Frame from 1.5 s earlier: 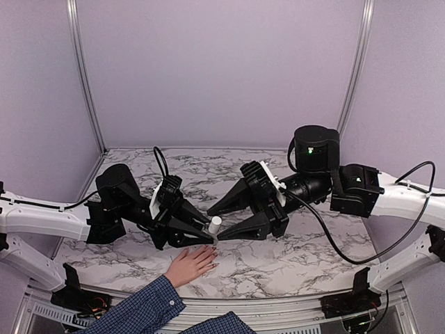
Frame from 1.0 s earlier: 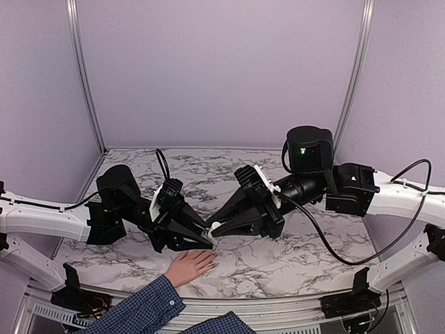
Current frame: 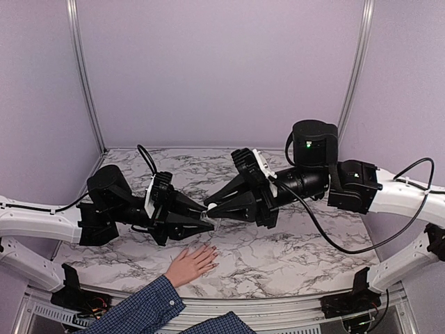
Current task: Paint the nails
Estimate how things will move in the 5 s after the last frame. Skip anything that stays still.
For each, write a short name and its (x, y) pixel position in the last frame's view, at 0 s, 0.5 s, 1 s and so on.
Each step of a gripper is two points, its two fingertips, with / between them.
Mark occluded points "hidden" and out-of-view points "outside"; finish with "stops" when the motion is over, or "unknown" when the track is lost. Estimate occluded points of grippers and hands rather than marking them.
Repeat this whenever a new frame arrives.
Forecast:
clear nail polish bottle with white cap: (211, 218) (208, 199) (204, 181) (206, 180) (211, 188) (212, 215) (213, 227) (213, 225) (209, 206) (206, 182) (206, 176)
robot's left gripper: (215, 216)/(213, 225) (214, 197)/(215, 205) (209, 177)/(212, 184) (207, 177)/(212, 182) (215, 188)/(217, 196) (218, 218)/(215, 227) (220, 229)/(216, 237) (219, 225)/(215, 233) (213, 205)/(213, 214) (208, 181)/(211, 188) (207, 177)/(211, 182)
robot's right gripper: (207, 215)/(205, 208) (204, 194)/(204, 188) (199, 170)/(201, 166) (201, 169)/(204, 165) (207, 190)/(214, 167) (222, 227)/(214, 198) (209, 229)/(205, 218) (208, 225)/(206, 219) (202, 206)/(202, 201) (199, 179)/(201, 175) (201, 172)/(203, 169)

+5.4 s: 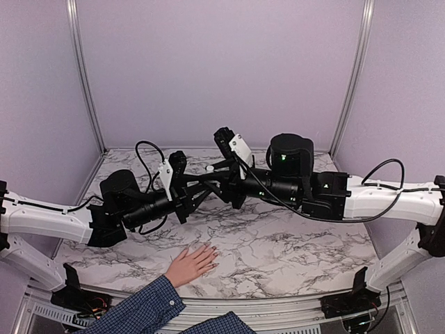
clear nail polish bottle with white cap: (208, 178) (218, 209) (222, 227) (222, 226) (222, 225) (218, 209) (213, 193) (211, 184) (211, 180) (214, 191) (217, 219)
robot's left gripper: (211, 180)/(215, 186) (223, 209)/(223, 216) (228, 228)/(225, 236) (228, 230)/(225, 237) (226, 223)/(224, 231) (221, 208)/(221, 216) (217, 192)/(219, 199) (213, 182)/(216, 188) (213, 180)/(217, 186) (217, 191)/(219, 198) (221, 221)/(219, 229)
robot's right gripper: (199, 179)/(206, 171) (213, 202)/(214, 180) (220, 224)/(213, 209) (214, 228)/(210, 219) (212, 222)/(210, 216) (207, 206)/(206, 200) (204, 186)/(204, 182) (202, 173)/(204, 169) (204, 171)/(207, 167) (211, 182)/(218, 164) (220, 215)/(214, 196)

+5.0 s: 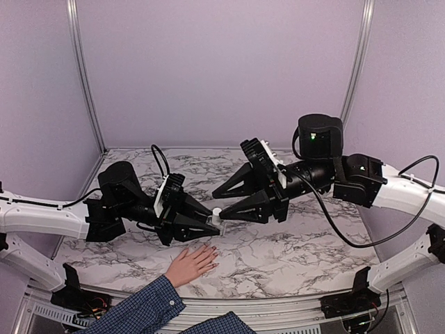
clear nail polish bottle with white cap: (217, 221) (217, 224) (216, 223) (214, 211) (212, 193) (211, 183) (210, 181) (212, 181) (213, 181) (216, 179) (237, 173)
robot's left gripper: (221, 222)/(219, 230) (222, 227)/(219, 235) (222, 224)/(219, 232) (219, 209)/(218, 218) (215, 192)/(217, 199) (212, 183)/(216, 189) (212, 181)/(216, 186) (212, 179)/(216, 185) (214, 182)/(218, 188) (214, 182)/(218, 187) (199, 173)/(216, 198)
robot's right gripper: (220, 216)/(214, 197) (213, 225)/(209, 217) (212, 222)/(209, 217) (208, 207)/(207, 201) (206, 187)/(206, 182) (206, 176)/(208, 172) (206, 177)/(216, 165) (218, 164)/(227, 152) (210, 179)/(215, 172) (212, 175)/(215, 172) (237, 165)/(239, 162)

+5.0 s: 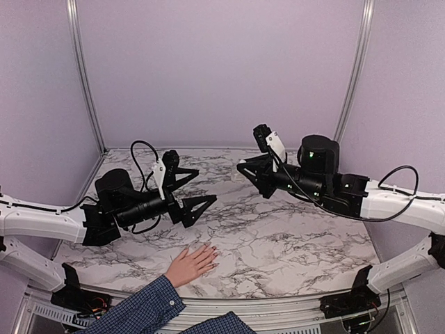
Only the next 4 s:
clear nail polish bottle with white cap: (239, 172) (252, 199) (252, 213) (250, 214) (249, 217) stops
robot's left gripper: (197, 173)/(214, 197) (171, 168)/(192, 181) (164, 166)/(185, 176) (163, 166)/(184, 176) (162, 166)/(184, 175) (162, 166)/(183, 175) (163, 158)/(184, 165) (143, 157)/(165, 156) (135, 191)/(157, 189)
robot's right gripper: (239, 166)/(241, 164) (250, 193)/(253, 191) (251, 208)/(254, 206) (250, 213)/(253, 211) (249, 214)/(252, 212) (245, 217)/(253, 212) (237, 198)/(258, 185) (260, 169)/(281, 163) (285, 186)/(305, 186)

